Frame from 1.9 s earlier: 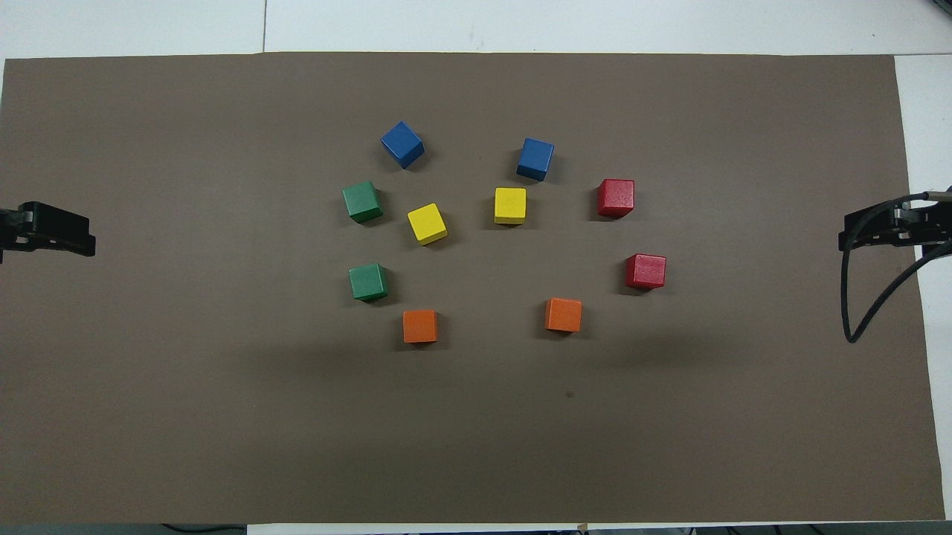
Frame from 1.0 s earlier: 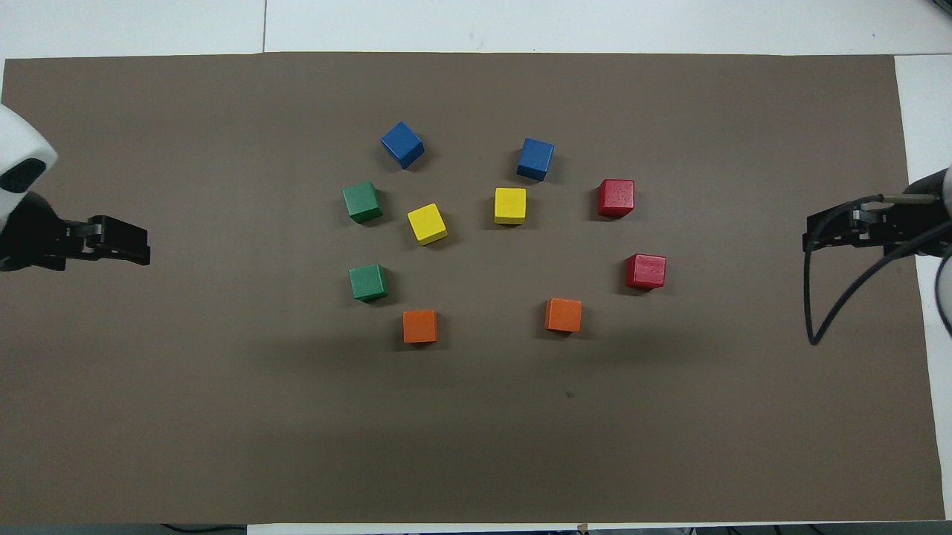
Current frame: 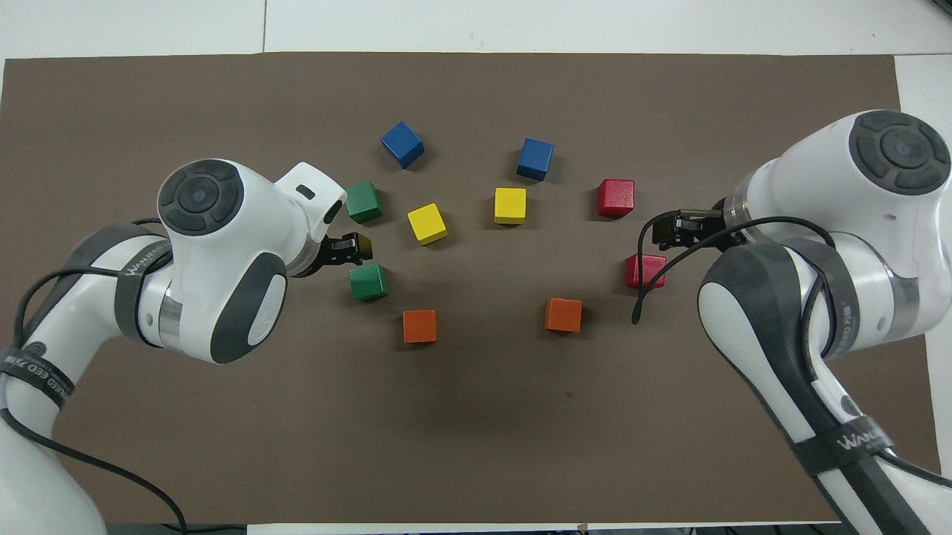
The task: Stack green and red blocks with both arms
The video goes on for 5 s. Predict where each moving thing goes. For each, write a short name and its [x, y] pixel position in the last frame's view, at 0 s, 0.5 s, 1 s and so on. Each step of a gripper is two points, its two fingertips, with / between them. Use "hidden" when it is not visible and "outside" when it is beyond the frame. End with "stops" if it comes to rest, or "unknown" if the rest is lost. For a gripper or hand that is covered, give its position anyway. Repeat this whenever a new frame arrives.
green block: [367, 282] [367, 282] [367, 282] [367, 282] [367, 282] [370, 283] [316, 262] [219, 236] [183, 224] [182, 234] [186, 242]
red block: [644, 270] [644, 270] [644, 270] [644, 270] [644, 270] [644, 270] [647, 271] [704, 253] [762, 242] [753, 248] [759, 254]
robot's left gripper: [355, 256]/[298, 265] [366, 261]/[313, 279] [395, 269]/[344, 284] [394, 268]/[343, 283] [395, 270]/[344, 285] [393, 276]/[348, 289] [352, 267]/[322, 274] [222, 236]/[190, 237] [202, 228]/[172, 229] [198, 236]/[169, 237] [203, 243]/[174, 245]
robot's right gripper: [727, 250]/[664, 242] [712, 249]/[653, 240] [696, 262]/[640, 253] [679, 270]/[626, 261] [671, 271]/[619, 263] [672, 273]/[621, 264] [668, 274]/[630, 267] [697, 255]/[666, 251] [775, 241]/[745, 240] [767, 246]/[737, 248] [776, 252]/[747, 255]

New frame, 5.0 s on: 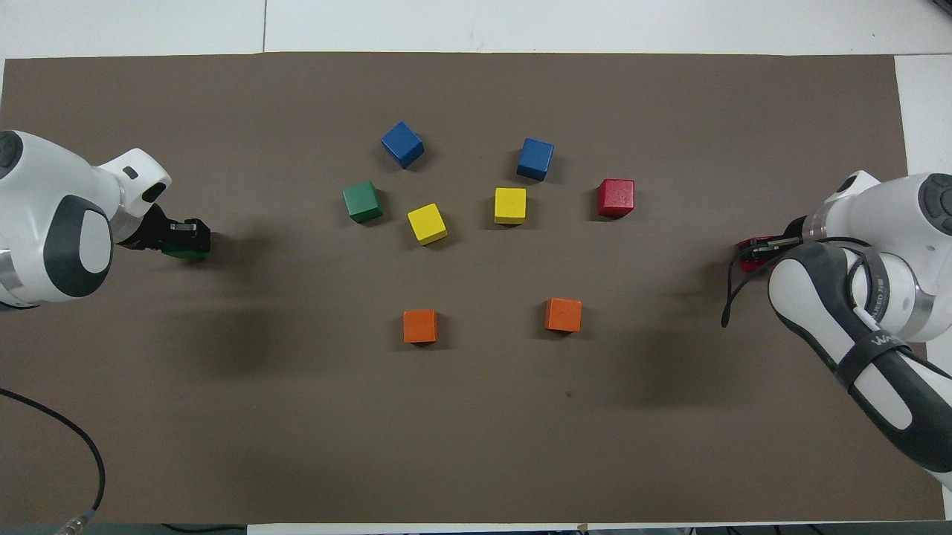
green block: [361, 202] [361, 202] [361, 202] [361, 202] [361, 202] [361, 202] [361, 202] [361, 202] [361, 202] [361, 202] [325, 195]
robot's left gripper: [203, 243]/[173, 245] [206, 246]/[177, 249] [211, 241]/[163, 246] [216, 189]/[160, 197] [338, 183]/[286, 202] [370, 175]/[320, 195] [375, 176]/[325, 194] [384, 190]/[337, 208] [384, 191]/[337, 210] [383, 194]/[345, 211] [350, 194]/[320, 205]
robot's right gripper: [775, 252]/[745, 254] [784, 254]/[751, 257] [781, 230]/[727, 231] [739, 179]/[680, 180] [676, 175]/[621, 175] [652, 174]/[598, 171] [641, 169]/[588, 165] [642, 174]/[590, 170] [637, 184]/[587, 181] [635, 195]/[585, 192] [627, 193]/[597, 191]

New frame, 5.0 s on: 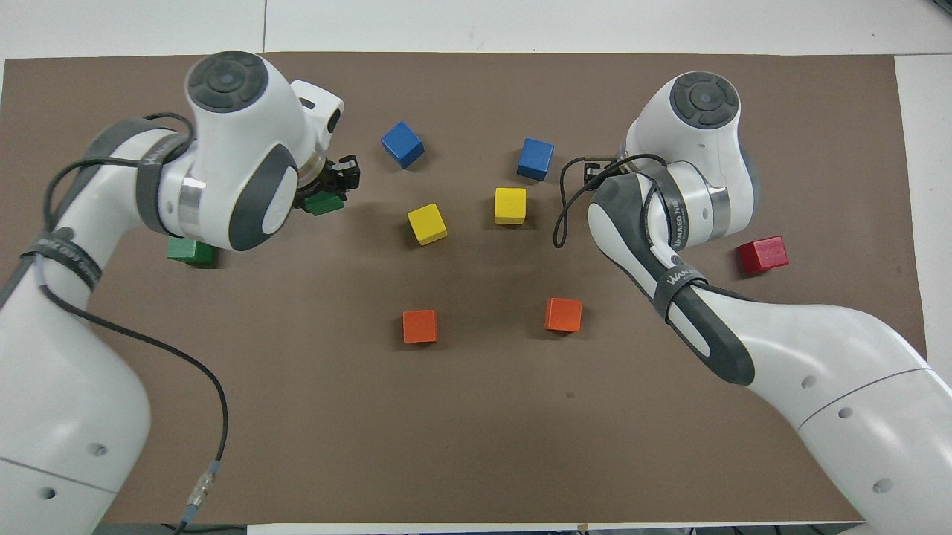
green block: [321, 195] [207, 215] [157, 227] [154, 238] [163, 243] [168, 244] stops
red block: hidden [751, 165] [769, 200] [784, 235] [788, 247] stops
robot's left gripper: [341, 193]/[310, 203] [197, 218]/[161, 219] [172, 235]/[139, 234] [175, 243]/[142, 245] [180, 247]/[148, 249] [183, 248]/[150, 250] [184, 246]/[152, 248] [186, 247]/[154, 249] [187, 247]/[155, 249] [196, 248]/[152, 251] [190, 241]/[134, 244]
robot's right gripper: [628, 192]/[599, 189] [732, 151]/[698, 151] [795, 199]/[760, 202] [796, 229]/[763, 235] [802, 240]/[770, 247] [793, 247]/[762, 253] [793, 244]/[762, 250] [790, 244]/[760, 250] [789, 245]/[759, 251] [801, 242]/[752, 252] [808, 235]/[754, 245]

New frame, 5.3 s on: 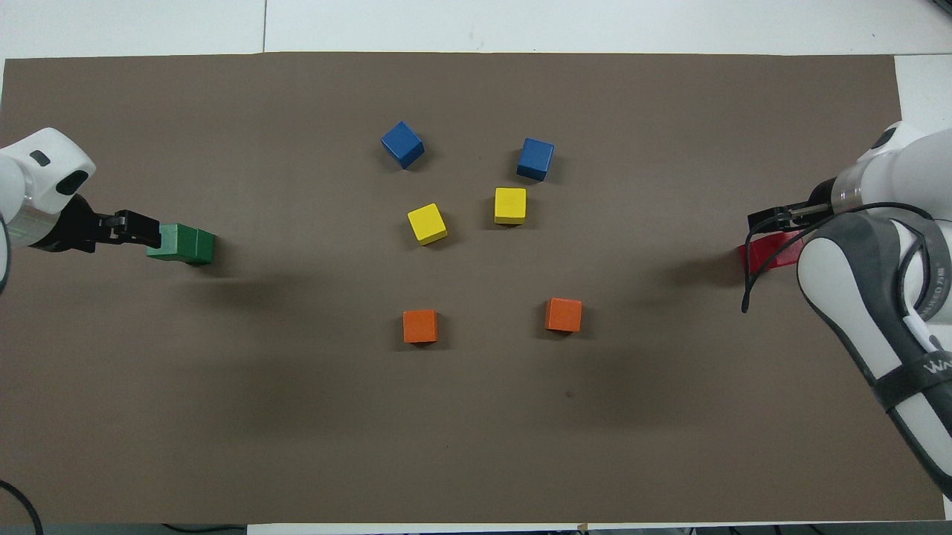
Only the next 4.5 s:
robot's left gripper: [151, 239]/[89, 244] [114, 257]/[42, 262] [113, 252]/[34, 253] [116, 253]/[39, 254] [126, 261]/[48, 261] [127, 250]/[51, 250] [126, 249]/[49, 250] [121, 244]/[43, 243] [141, 240]/[62, 235] [127, 240]/[47, 237]
robot's right gripper: [813, 217]/[754, 225] [878, 208]/[804, 216] [924, 227]/[841, 235] [941, 245]/[856, 251] [947, 251]/[862, 257] [947, 266]/[861, 270] outside/[870, 279] outside/[868, 283] outside/[869, 279] outside/[874, 271]

